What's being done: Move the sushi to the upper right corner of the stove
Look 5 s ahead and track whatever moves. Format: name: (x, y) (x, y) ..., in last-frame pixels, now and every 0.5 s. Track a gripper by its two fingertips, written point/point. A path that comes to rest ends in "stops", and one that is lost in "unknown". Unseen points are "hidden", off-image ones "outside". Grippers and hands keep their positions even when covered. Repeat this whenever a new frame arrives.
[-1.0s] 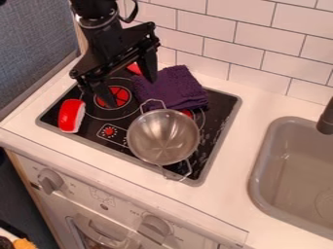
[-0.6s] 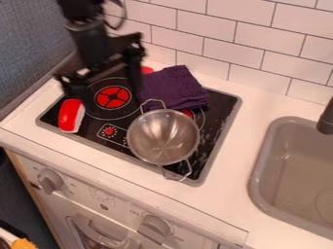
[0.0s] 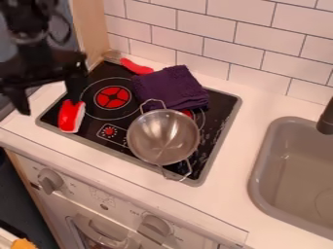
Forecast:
red and white sushi: (71, 115) (69, 115) (67, 115) (72, 115) (69, 107) (87, 90) (147, 87) (214, 89) (229, 96) (230, 105) (232, 114)
black robot gripper: (27, 114)/(75, 103) (37, 118)/(80, 110) (48, 122)/(85, 118) (58, 124)/(87, 119) (55, 115)/(83, 110) (73, 97)/(101, 92) (133, 93)/(162, 90) (200, 93)/(228, 92) (212, 101)/(243, 100) (211, 109)/(245, 109) (211, 118)/(248, 118)

